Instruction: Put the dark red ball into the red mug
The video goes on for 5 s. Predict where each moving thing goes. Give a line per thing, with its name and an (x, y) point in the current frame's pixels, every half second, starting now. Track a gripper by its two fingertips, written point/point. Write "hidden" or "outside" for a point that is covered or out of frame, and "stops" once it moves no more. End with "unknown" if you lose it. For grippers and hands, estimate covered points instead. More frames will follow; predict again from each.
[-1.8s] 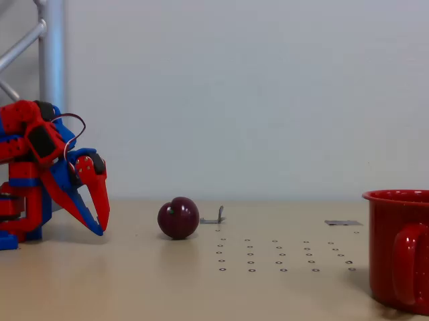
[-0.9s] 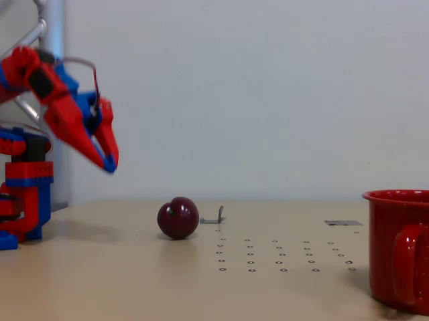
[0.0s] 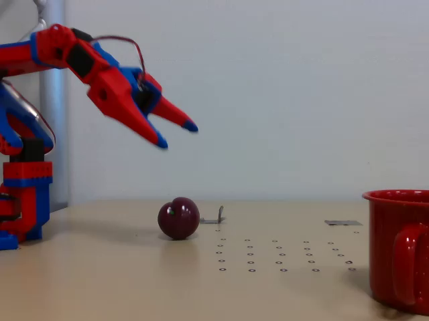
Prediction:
dark red ball: (178, 218) (178, 218) (178, 218) (178, 219) (182, 220) (187, 221) (185, 220) (176, 221) (168, 221) (170, 220) (200, 220)
gripper: (168, 145)/(203, 136) (169, 189)/(192, 177) (173, 217)/(183, 207) (192, 215)/(196, 206) (188, 219)/(195, 211) (170, 232)/(180, 220) (190, 219)/(195, 209) (196, 221)/(198, 213) (185, 231)/(190, 222) (176, 238)/(181, 229) (175, 239)/(182, 230)

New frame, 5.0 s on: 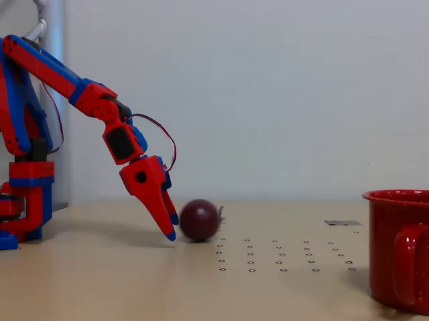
dark red ball: (200, 220) (232, 220) (229, 221) (226, 221) (225, 222) (223, 224) (243, 199) (278, 163) (323, 127) (327, 135) (244, 198)
gripper: (175, 239)/(182, 230) (219, 211)/(216, 207) (236, 210)/(231, 206) (245, 217)/(240, 212) (240, 226)/(236, 221) (237, 231)/(233, 227) (236, 232)/(237, 225) (283, 171)/(290, 160) (337, 122)/(343, 115) (361, 111)/(371, 109) (374, 77)/(387, 77)

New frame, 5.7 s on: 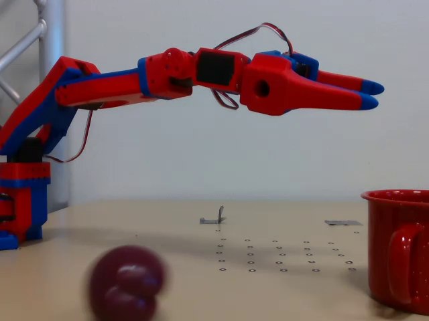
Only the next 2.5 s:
gripper: (375, 99)/(389, 87) (183, 133)/(183, 133) (117, 204)/(119, 204) (102, 236)/(102, 236) stops

